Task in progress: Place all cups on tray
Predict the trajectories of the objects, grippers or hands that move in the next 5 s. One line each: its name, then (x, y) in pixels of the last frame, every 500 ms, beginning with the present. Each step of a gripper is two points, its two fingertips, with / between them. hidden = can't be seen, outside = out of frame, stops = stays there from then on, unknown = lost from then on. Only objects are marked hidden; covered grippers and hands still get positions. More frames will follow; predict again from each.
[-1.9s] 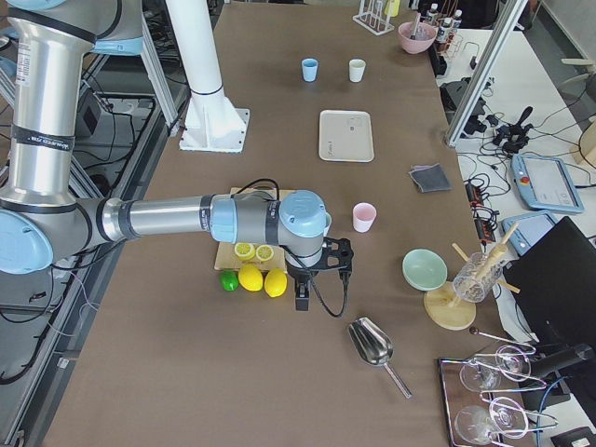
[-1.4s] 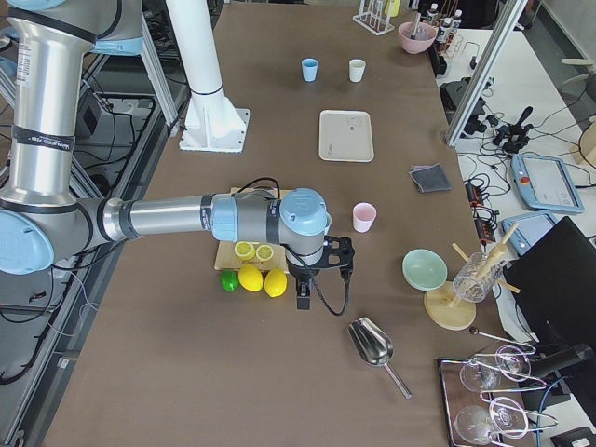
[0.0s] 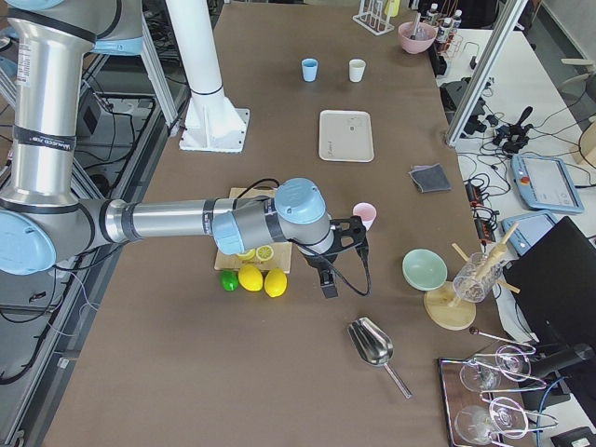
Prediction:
cream cup: (357, 70) (357, 70) (357, 70) (357, 70) (357, 70) (356, 70) (356, 75) (357, 88) (359, 100) (359, 110) (359, 111)
robot's left gripper: outside outside (358, 2)/(355, 8) (364, 31)/(363, 37) (362, 48)/(360, 55) (359, 57)/(357, 63) (358, 64)/(358, 64) (366, 72)/(366, 72) (364, 93)/(364, 94) (359, 103)/(359, 104) (366, 89)/(366, 98)
robot's right gripper: (328, 258)/(334, 291) (349, 234)/(354, 266) (360, 203)/(362, 230) (357, 192)/(357, 216) (356, 191)/(357, 214) (355, 191)/(356, 215) (355, 192)/(356, 216) (355, 192)/(355, 216) (354, 193)/(355, 217) (352, 193)/(353, 217) (356, 190)/(358, 214)

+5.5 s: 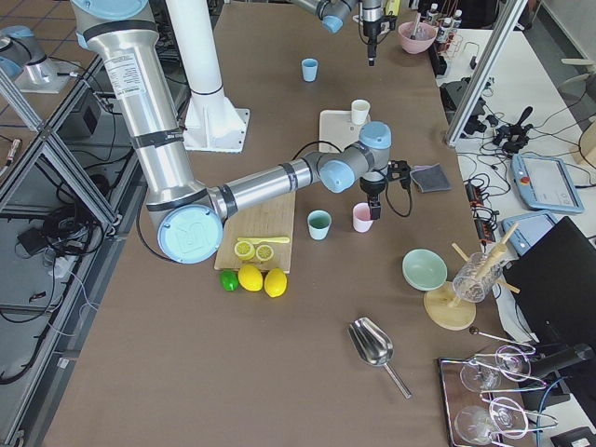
pink cup: (364, 217) (364, 215) (364, 213) (364, 205) (362, 183) (360, 162) (359, 145) stops
robot's left gripper: (373, 56)/(371, 64) (373, 46)/(370, 54) (373, 45)/(370, 53) (373, 46)/(369, 54) (372, 46)/(369, 54) (372, 47)/(369, 55) (371, 46)/(368, 54) (352, 44)/(349, 51) (325, 48)/(322, 55) (315, 56)/(312, 64) (313, 60)/(310, 67)
robot's right gripper: (369, 196)/(373, 218) (366, 209)/(371, 229) (362, 222)/(364, 229) (369, 205)/(369, 207) (364, 162)/(364, 163) (359, 144)/(359, 146) (366, 127)/(364, 141) (379, 125)/(376, 143) (381, 134)/(381, 154) (380, 146)/(382, 167) (380, 149)/(382, 170)

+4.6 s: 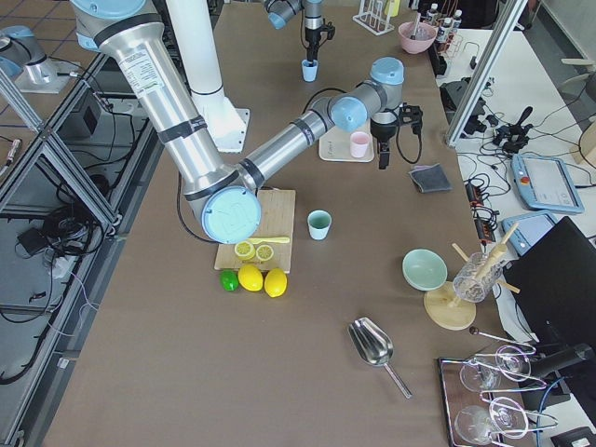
blue cup: (309, 70) (309, 70) (318, 79) (327, 89) (334, 100) (335, 108) stops
green cup: (319, 224) (319, 224) (319, 224) (319, 224) (319, 224) (319, 224) (319, 224) (319, 224) (319, 224) (324, 213) (329, 203)
robot's left gripper: (314, 57)/(310, 65) (313, 62)/(310, 67) (316, 71)/(316, 71) (328, 83)/(328, 83) (338, 95)/(338, 95) (337, 100)/(336, 102) (353, 76)/(352, 85) (371, 41)/(368, 49) stops
robot's right gripper: (380, 147)/(382, 168) (379, 151)/(381, 172) (368, 177)/(372, 199) (349, 213)/(354, 236) (341, 225)/(345, 249) (338, 226)/(343, 251) (338, 221)/(341, 246) (330, 218)/(333, 242) (321, 224)/(324, 246) (318, 230)/(321, 244) (329, 212)/(330, 213)

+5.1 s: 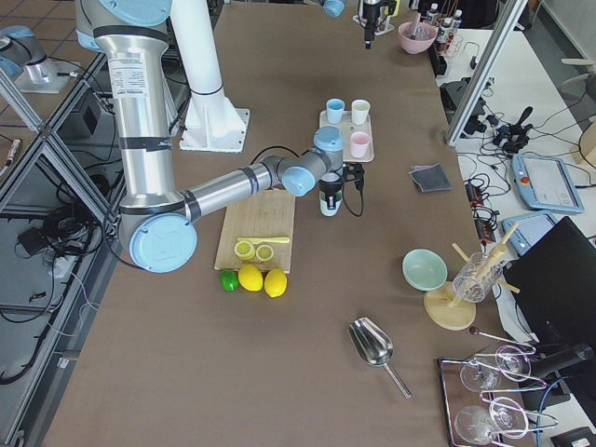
green cup: (330, 202) (332, 162) (334, 137) (334, 141) hidden hidden (334, 141) stops
robot's left gripper: (371, 37)/(367, 45) (371, 37)/(367, 46) (370, 38)/(366, 46) (369, 38)/(365, 47) (364, 30)/(361, 39) outside/(354, 9) outside outside outside stops
robot's right gripper: (331, 207)/(331, 208) (335, 156)/(334, 157) (335, 138)/(335, 139) (343, 125)/(340, 139) (357, 143)/(356, 162) (357, 201)/(360, 225) (328, 266)/(334, 297) (303, 299)/(305, 334) (311, 312)/(316, 347) (315, 309)/(320, 343) (315, 308)/(320, 342)

